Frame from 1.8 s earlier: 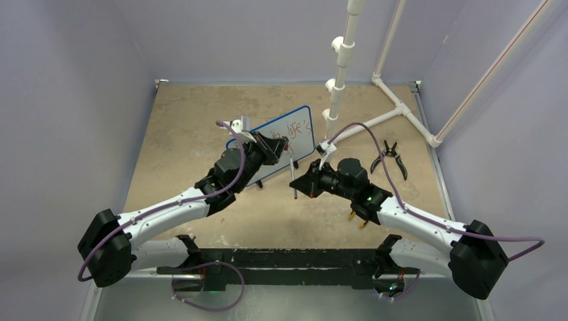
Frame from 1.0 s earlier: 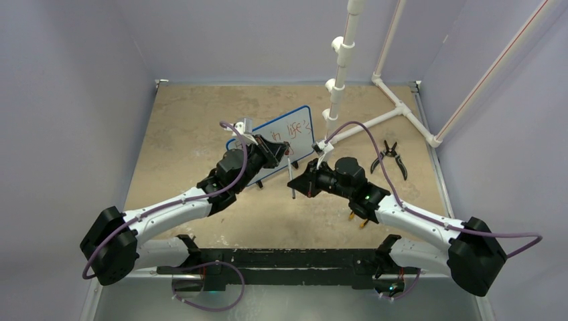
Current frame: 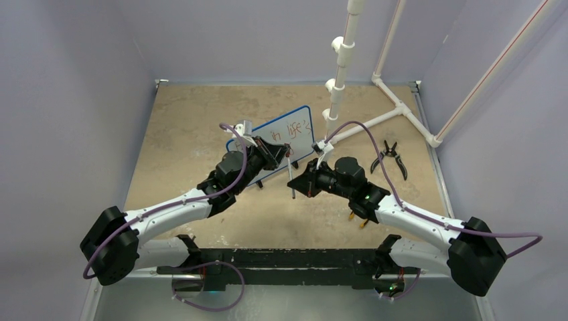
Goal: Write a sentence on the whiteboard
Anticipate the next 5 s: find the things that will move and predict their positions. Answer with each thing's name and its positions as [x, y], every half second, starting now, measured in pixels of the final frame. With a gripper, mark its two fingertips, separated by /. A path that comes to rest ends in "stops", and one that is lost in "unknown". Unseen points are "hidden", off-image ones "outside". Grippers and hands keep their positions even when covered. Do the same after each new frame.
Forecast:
white marker: [291, 177] [290, 177] [291, 176] [288, 170] [285, 170] [289, 158] [300, 131] [297, 147] [293, 161] [290, 167] [289, 172]
red marker cap: [288, 152] [288, 153] [288, 158] [287, 151] [282, 152] [290, 141] [307, 114] [299, 131] hidden hidden hidden
robot's left gripper: [287, 145]/[288, 145] [287, 147]/[288, 147] [287, 152]/[288, 152] [287, 148]/[288, 148] [283, 151]/[284, 151] [284, 154]/[285, 154] [289, 185]/[292, 188] [282, 132]/[299, 147] [293, 134]/[303, 145] [295, 144]/[298, 147] [294, 153]/[296, 156]
robot's right gripper: [289, 182]/[289, 182] [288, 183]/[288, 183] [289, 180]/[289, 180] [286, 172]/[286, 172] [284, 172]/[284, 172] [284, 172]/[284, 172] [295, 134]/[295, 134] [292, 152]/[292, 152] [286, 167]/[286, 167] [286, 171]/[286, 171] [286, 177]/[286, 177]

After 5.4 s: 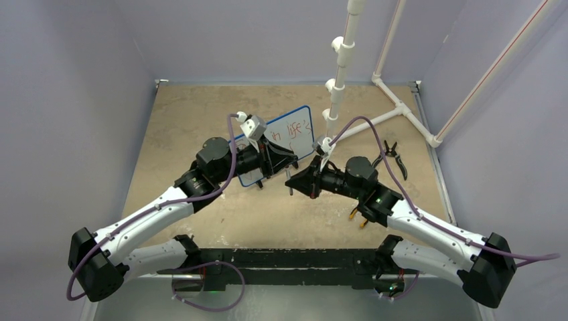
white marker: [288, 175] [292, 179] [295, 180] [296, 180] [296, 181] [300, 170] [303, 160] [303, 158] [300, 160] [299, 163] [299, 170]
robot's left gripper: [296, 158]/[298, 161] [296, 163]/[298, 165] [299, 165]/[300, 168] [301, 166]/[303, 169] [304, 169]/[305, 172] [307, 158]/[310, 161] [308, 139]/[322, 154] [307, 131]/[321, 147] [309, 134]/[319, 146] [311, 143]/[313, 146] [308, 155]/[310, 157]
robot's right gripper: [287, 178]/[287, 178] [290, 181]/[290, 181] [294, 182]/[294, 182] [295, 182]/[295, 182] [295, 184]/[295, 183] [295, 178]/[295, 177] [303, 157]/[303, 157] [297, 164]/[297, 164] [295, 165]/[295, 165] [294, 166]/[295, 166] [297, 172]/[297, 172]

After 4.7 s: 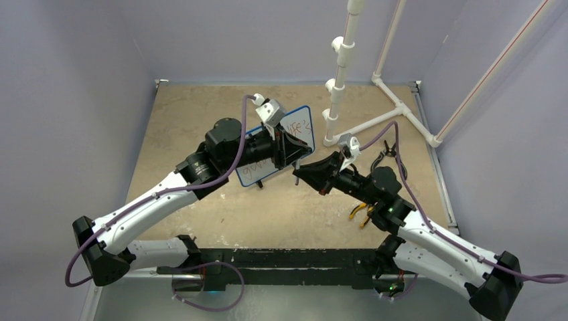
white marker: [299, 165] [299, 172] [300, 176] [300, 180] [302, 182] [301, 180] [302, 168] [313, 162] [315, 179] [309, 179] [309, 179]
red marker cap: hidden hidden hidden hidden hidden hidden hidden [313, 146] [315, 166] [309, 166] [309, 166]
robot's left gripper: [310, 147]/[312, 150] [308, 157]/[310, 160] [308, 164]/[309, 167] [307, 170]/[309, 173] [309, 174]/[311, 176] [309, 175]/[311, 178] [301, 145]/[307, 149] [262, 105]/[282, 110] [200, 116]/[222, 113] [175, 123]/[202, 117] unknown
robot's right gripper: [295, 167]/[295, 167] [297, 174]/[297, 174] [298, 177]/[298, 177] [298, 182]/[298, 182] [299, 184]/[300, 183] [299, 184]/[300, 184] [300, 164]/[301, 163] [313, 165]/[313, 164] [316, 171]/[330, 173] [340, 139]/[360, 143] unknown

